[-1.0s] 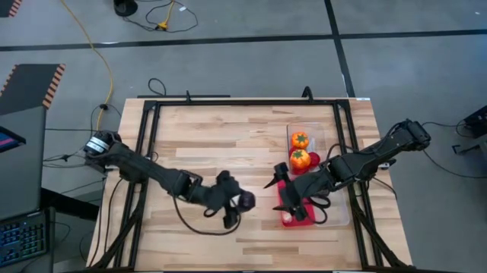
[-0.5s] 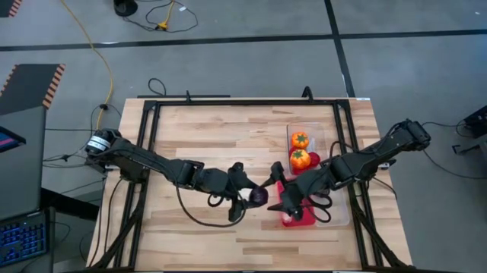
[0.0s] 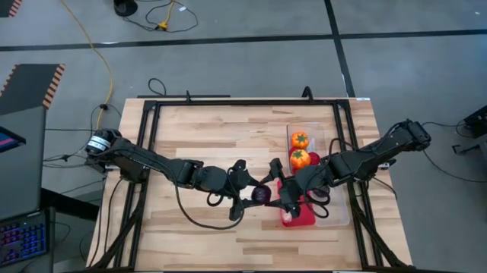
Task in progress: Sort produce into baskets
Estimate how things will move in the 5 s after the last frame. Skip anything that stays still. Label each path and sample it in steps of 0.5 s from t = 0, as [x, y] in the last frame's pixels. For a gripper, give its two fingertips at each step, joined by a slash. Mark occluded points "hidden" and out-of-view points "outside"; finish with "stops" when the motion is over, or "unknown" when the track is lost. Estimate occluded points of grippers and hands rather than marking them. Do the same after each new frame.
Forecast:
dark purple onion: [261, 194] [262, 194] [270, 191] [279, 187] [287, 184] hidden hidden hidden hidden [333, 212] [333, 212]
robot's left gripper: [263, 187]/[263, 203] [264, 185]/[264, 201] [265, 185]/[264, 201] [261, 180]/[261, 199] [246, 162]/[245, 182] [203, 144]/[204, 157] [188, 147]/[190, 155] stops
robot's right gripper: [265, 204]/[256, 183] [265, 203]/[257, 184] [265, 204]/[257, 184] [267, 203]/[260, 184] [287, 193]/[283, 174] [307, 200]/[308, 182] [322, 204]/[325, 186] [322, 205]/[326, 187] [323, 208]/[326, 186] [315, 192]/[314, 176] [311, 170]/[310, 164]

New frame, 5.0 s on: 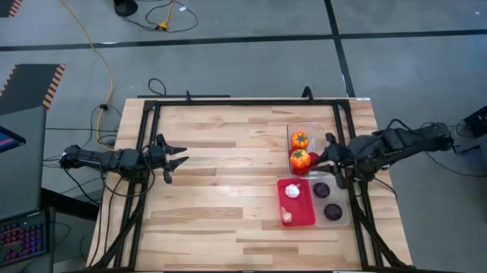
robot's right gripper: [311, 170]/[310, 164] [313, 157]/[312, 155] [315, 159]/[315, 158] [308, 160]/[308, 159] [305, 156]/[304, 155] stops

